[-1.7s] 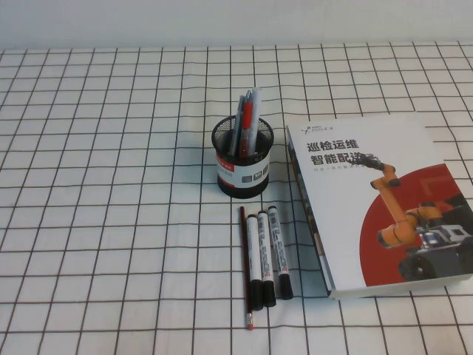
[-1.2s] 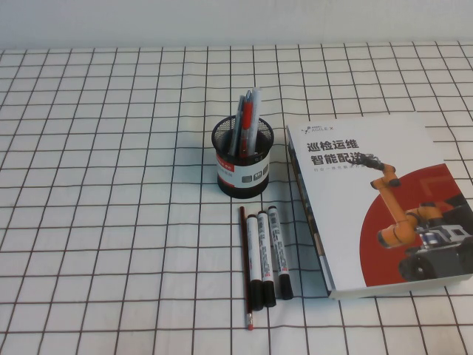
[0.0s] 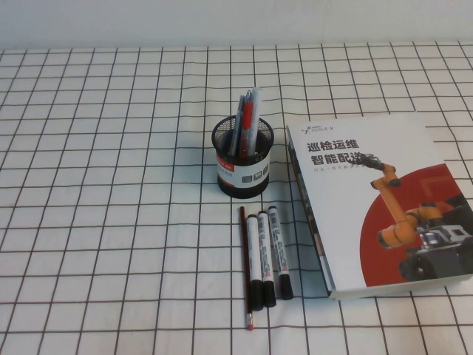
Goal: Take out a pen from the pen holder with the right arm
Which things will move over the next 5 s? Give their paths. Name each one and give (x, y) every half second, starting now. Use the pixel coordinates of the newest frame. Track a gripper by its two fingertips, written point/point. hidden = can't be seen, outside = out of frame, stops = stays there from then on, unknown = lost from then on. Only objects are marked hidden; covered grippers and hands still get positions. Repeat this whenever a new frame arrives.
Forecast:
white paint marker: (252, 135) (252, 135) (252, 135) (252, 135) (252, 135) (252, 135) (252, 135) (252, 134) (251, 134) (250, 133) (251, 124)
black robot gripper: outside outside outside (336, 180)/(336, 147) (255, 157)/(262, 115) (237, 145)/(248, 104) (234, 138)/(252, 98) (235, 137)/(253, 100) (231, 135)/(250, 104) (227, 135)/(248, 110) (226, 125)/(247, 100)

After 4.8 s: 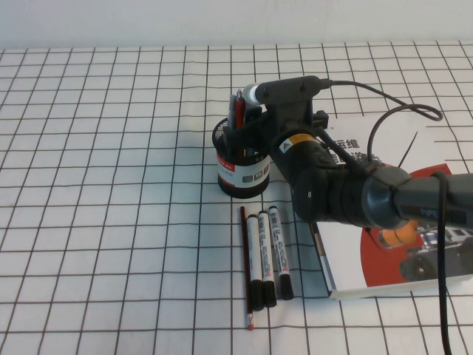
white paint marker: (249, 133) (253, 110) (257, 88) (254, 64) (242, 193) (240, 257) (235, 260) (231, 262) (226, 265) stops
black robot gripper: (226, 136)/(247, 112) (226, 110)/(248, 81) (226, 83)/(249, 50) (227, 46)/(239, 11) (214, 137)/(237, 130) (207, 191)/(223, 213) (207, 196)/(226, 216) (214, 190)/(236, 206) (221, 184)/(247, 197) (273, 211)/(292, 212) (390, 290)/(389, 265)

